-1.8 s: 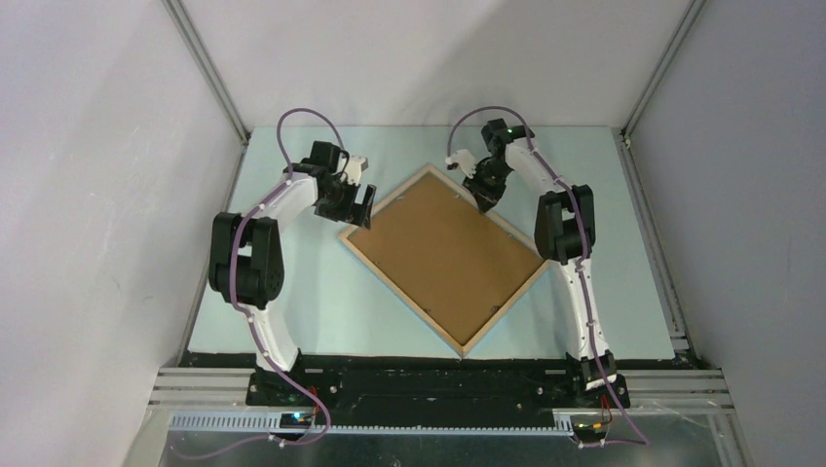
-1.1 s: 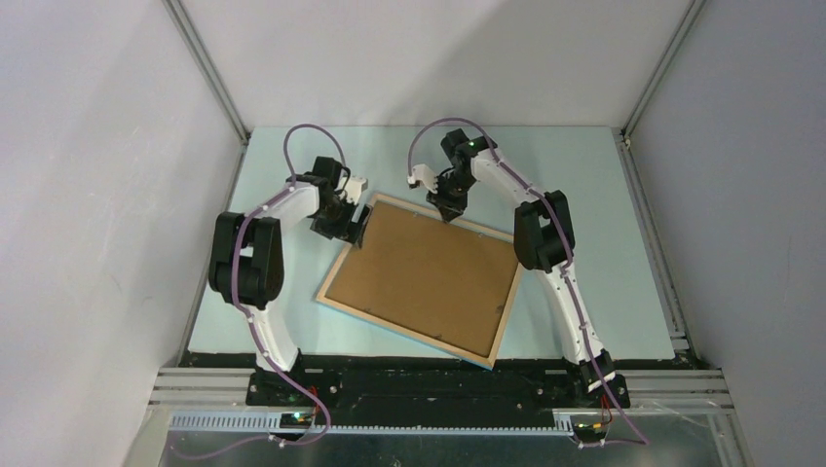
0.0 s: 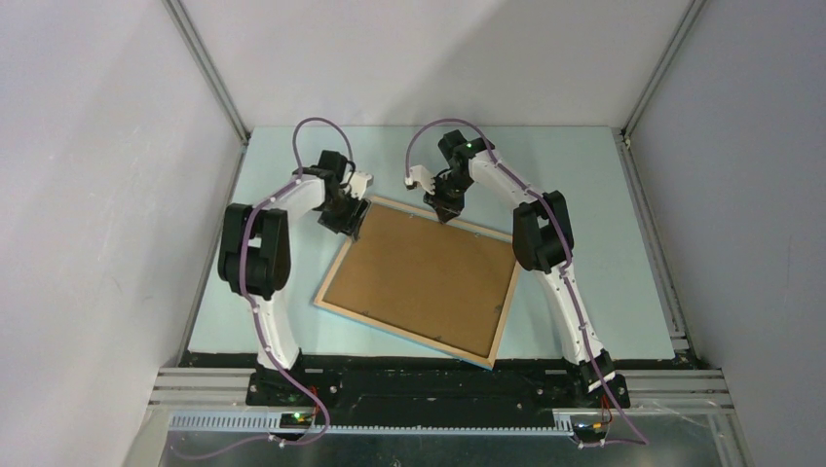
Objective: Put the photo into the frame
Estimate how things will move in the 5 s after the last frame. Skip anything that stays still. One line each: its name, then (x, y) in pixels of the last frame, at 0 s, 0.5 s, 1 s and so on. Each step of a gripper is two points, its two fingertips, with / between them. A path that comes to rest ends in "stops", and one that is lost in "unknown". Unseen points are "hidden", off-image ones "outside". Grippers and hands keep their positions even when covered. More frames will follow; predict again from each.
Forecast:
robot's left gripper: (340, 232)/(357, 239) (343, 230)/(358, 237) (344, 230)/(359, 237) (346, 231)/(359, 238) (348, 233)/(359, 239) (349, 234)/(357, 238) (350, 234)/(356, 237) (338, 228)/(363, 240) (323, 227)/(353, 239) (328, 242)/(357, 253) (332, 241)/(360, 250)
robot's right gripper: (441, 223)/(441, 219) (441, 223)/(441, 219) (441, 223)/(441, 219) (441, 223)/(441, 219) (441, 223)/(441, 219) (441, 223)/(441, 219) (441, 223)/(441, 219) (441, 223)/(442, 219) (450, 229)/(451, 217) (482, 234)/(490, 222) (519, 267)/(533, 260)

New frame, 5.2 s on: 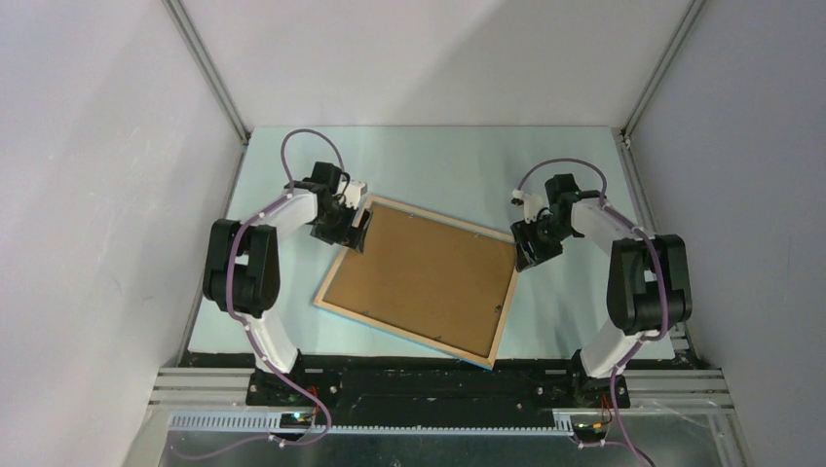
robot's left gripper: (334, 243)/(362, 251) (338, 253)/(364, 261) (341, 255)/(366, 263) (345, 266)/(368, 276) (345, 279)/(366, 292) (344, 278)/(364, 293) (328, 254)/(355, 268) stops
robot's right gripper: (518, 269)/(532, 264) (511, 268)/(524, 265) (505, 241)/(517, 240) (502, 223)/(514, 221) (504, 229)/(516, 226) (518, 239)/(536, 236) (508, 260)/(526, 255) (511, 265)/(526, 261) stops

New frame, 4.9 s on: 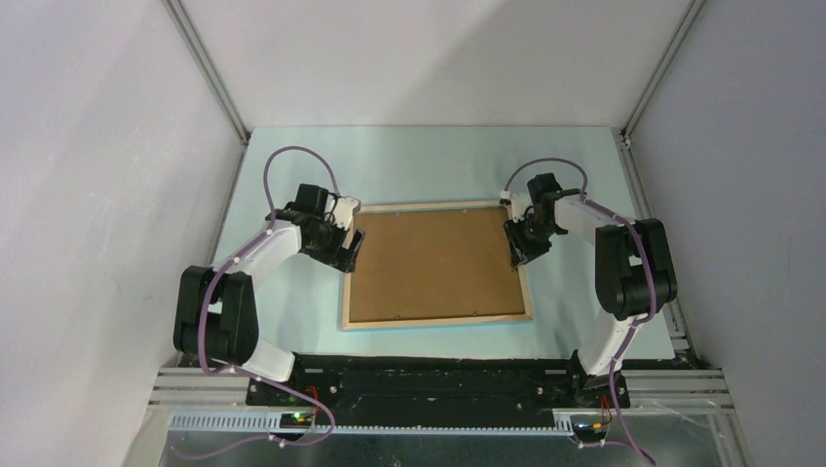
robot's left gripper: (326, 256)/(354, 269) (326, 256)/(354, 269) (326, 257)/(354, 269) (326, 257)/(354, 269) (325, 257)/(353, 269) (325, 257)/(353, 269) (325, 257)/(353, 269) (324, 257)/(352, 269) (324, 257)/(352, 269) (321, 256)/(350, 268) (308, 234)/(340, 246)
robot's right gripper: (513, 266)/(521, 262) (513, 267)/(521, 264) (514, 268)/(522, 264) (515, 269)/(526, 264) (511, 266)/(522, 262) (514, 266)/(524, 262) (515, 266)/(523, 262) (516, 267)/(523, 261) (515, 267)/(523, 260) (523, 263)/(535, 254) (535, 229)/(560, 214)

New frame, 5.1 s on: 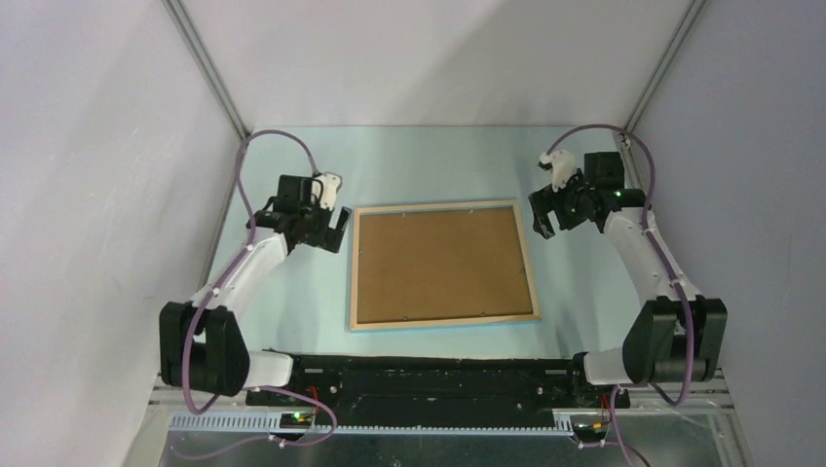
robot's left gripper: (304, 229)/(338, 241) (277, 201)/(317, 208) (268, 216)/(310, 222) (266, 211)/(309, 217) (268, 213)/(310, 220) (275, 223)/(315, 231) (278, 225)/(317, 234) stops
robot's right gripper: (536, 227)/(564, 211) (555, 210)/(593, 197) (535, 230)/(567, 215) (523, 255)/(553, 236) (497, 285)/(519, 257) (467, 326)/(474, 292) (462, 330)/(466, 299) (468, 329)/(472, 302) (470, 330)/(473, 309) (471, 324)/(472, 316) (471, 323)/(471, 318)

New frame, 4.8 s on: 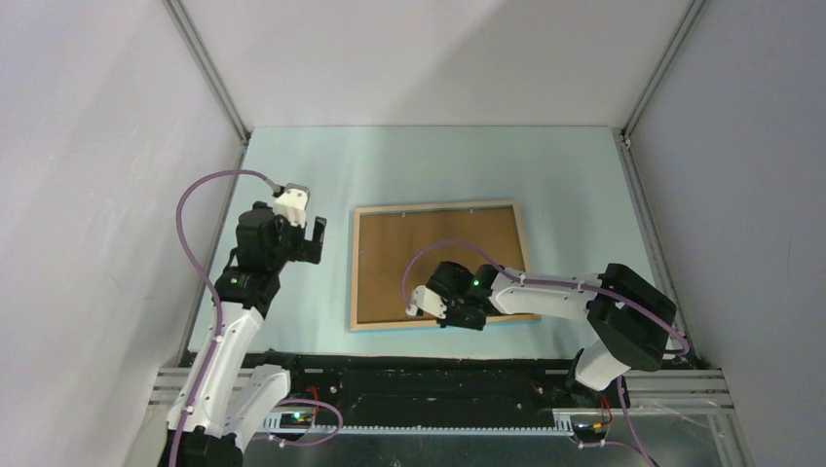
blue-edged wooden picture frame with photo: (440, 263) (438, 254) (438, 235) (436, 229) (437, 226) (439, 225) (443, 222) (437, 227) (434, 232) (432, 238) (431, 241)
robot's left gripper: (279, 226)/(318, 236) (296, 230)/(331, 251) (350, 245)/(368, 281) (388, 236)/(395, 275) (407, 234)/(409, 259) (419, 234)/(420, 249) (421, 234)/(421, 246) (414, 236)/(415, 247) (404, 231)/(405, 240) (398, 237)/(398, 246) (398, 239)/(398, 249)
robot's right gripper: (471, 323)/(471, 319) (462, 313)/(463, 309) (452, 279)/(453, 275) (453, 264)/(455, 261) (460, 254)/(461, 251) (463, 252)/(464, 249) (466, 250)/(467, 247) (481, 237)/(495, 214) (493, 250)/(513, 211) (480, 255)/(492, 214) (476, 255)/(484, 219)

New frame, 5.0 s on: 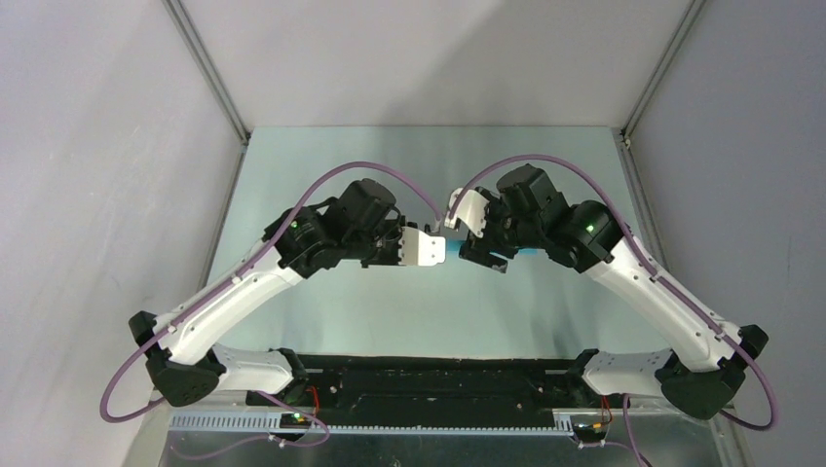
blue-edged wooden picture frame with photo: (431, 241) (431, 240) (431, 238) (430, 238) (431, 231) (435, 209) (452, 200) (460, 201) (458, 210) (457, 217) (456, 221)
robot's left gripper: (398, 239)/(398, 249) (397, 239)/(397, 248) (394, 239)/(393, 248) (391, 236)/(390, 245) (387, 216)/(388, 251) (341, 182)/(358, 228) (314, 189)/(338, 232) (327, 201)/(349, 242) (335, 203)/(355, 243) (342, 206)/(361, 244) (349, 209)/(373, 238)
robot's right gripper: (475, 255)/(483, 220) (472, 254)/(477, 228) (468, 255)/(475, 224) (468, 250)/(470, 237) (470, 246)/(473, 234) (484, 224)/(488, 216) (493, 195)/(498, 191) (514, 188)/(518, 189) (514, 207)/(517, 209) (517, 226)/(520, 228) (518, 233)/(522, 235)

